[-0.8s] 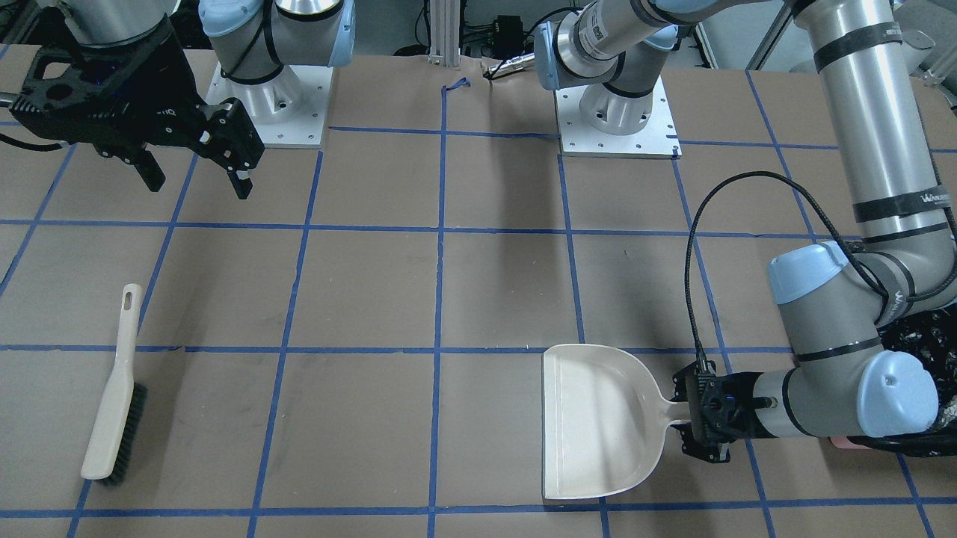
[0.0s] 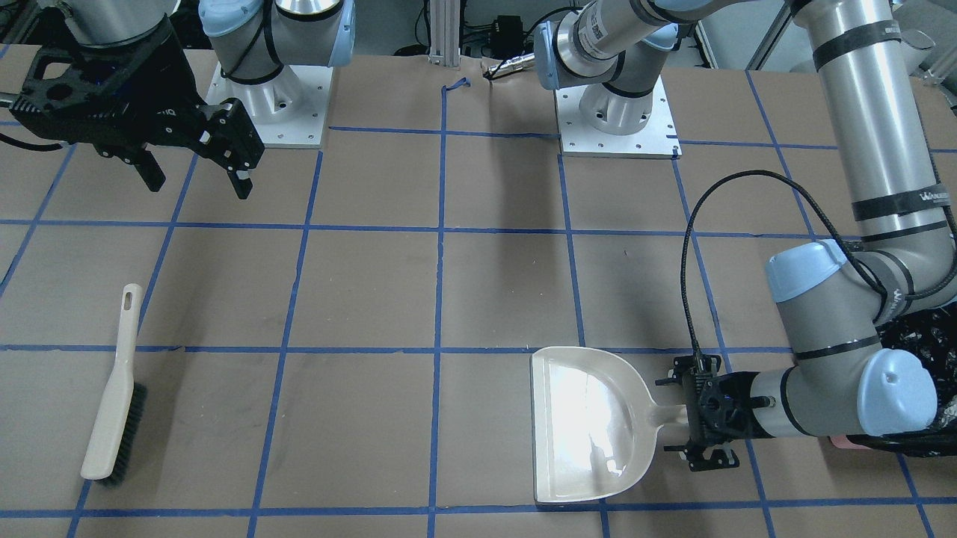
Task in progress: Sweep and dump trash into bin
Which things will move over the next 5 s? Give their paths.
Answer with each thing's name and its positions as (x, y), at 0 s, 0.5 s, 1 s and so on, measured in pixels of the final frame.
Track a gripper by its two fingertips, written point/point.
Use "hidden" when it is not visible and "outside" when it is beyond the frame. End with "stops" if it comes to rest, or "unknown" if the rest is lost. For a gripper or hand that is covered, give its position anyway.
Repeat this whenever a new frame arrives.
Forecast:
robot's left gripper: (660, 444)/(653, 389) (685, 443)/(673, 379) (715, 399)/(688, 332) (722, 355)/(673, 296) (726, 308)/(657, 267) (737, 245)/(660, 226) (708, 201)/(631, 187) (700, 194)/(622, 181) stops

